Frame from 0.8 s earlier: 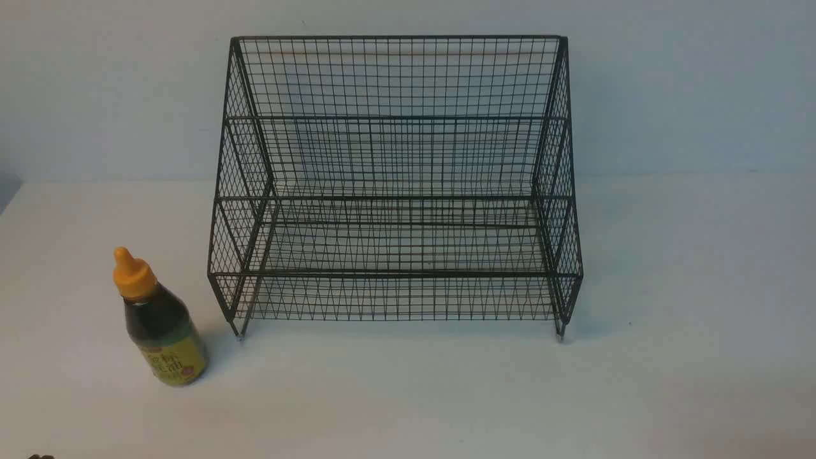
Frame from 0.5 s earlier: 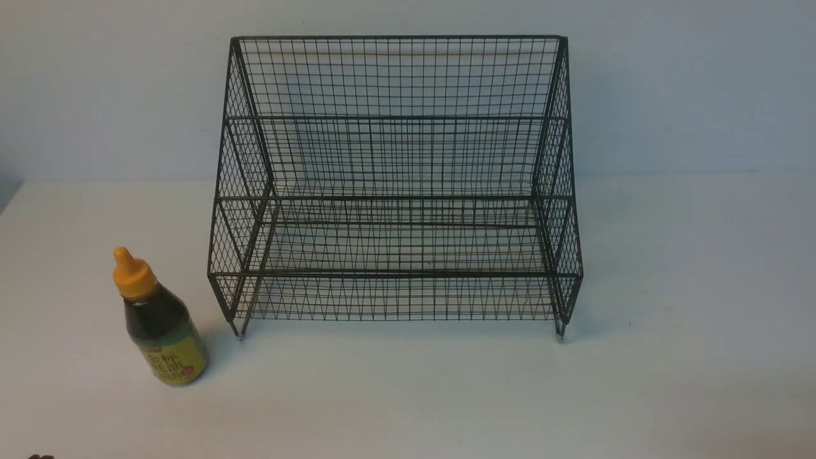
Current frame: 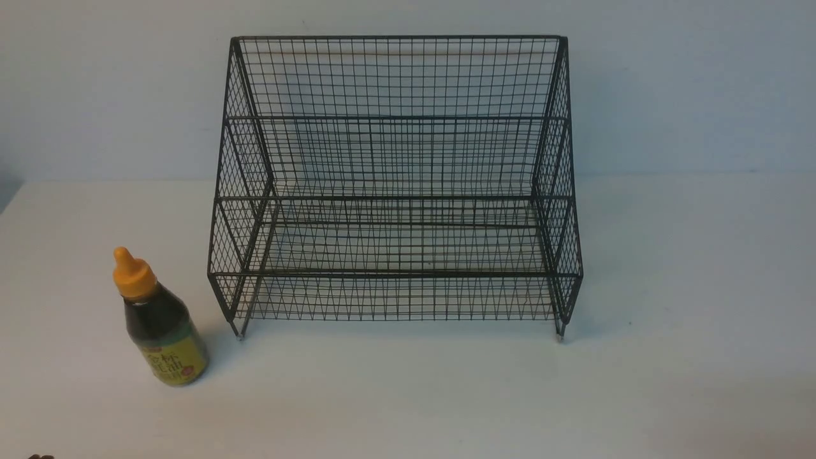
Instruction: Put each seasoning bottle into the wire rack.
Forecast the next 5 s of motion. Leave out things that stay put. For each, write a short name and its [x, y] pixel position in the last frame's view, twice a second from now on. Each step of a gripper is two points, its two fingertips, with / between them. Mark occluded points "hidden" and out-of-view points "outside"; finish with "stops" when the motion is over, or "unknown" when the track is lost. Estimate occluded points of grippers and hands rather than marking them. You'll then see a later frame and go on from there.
dark sauce bottle with orange cap: [162, 325] [162, 325] [162, 325] [161, 324] [161, 323] [149, 302] [128, 212] [246, 191] [289, 210] [293, 240] [294, 246]
robot's left gripper: outside outside outside [88, 234]/[120, 234] [97, 254]/[152, 248] [111, 243]/[140, 240] [66, 98]/[102, 99] [253, 92]/[283, 99] [280, 121]/[307, 127] [284, 172]/[309, 177] [254, 151]/[299, 159]

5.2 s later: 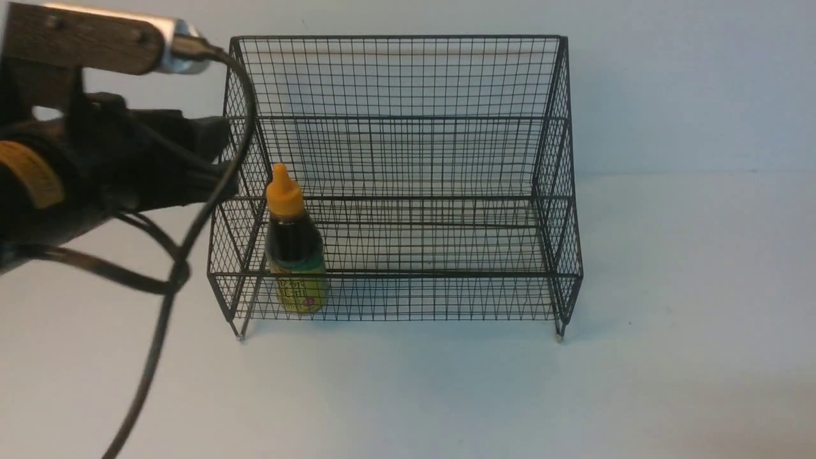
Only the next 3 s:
robot's left gripper: [188, 125]/[222, 131] [23, 121]/[23, 121] outside outside outside stops

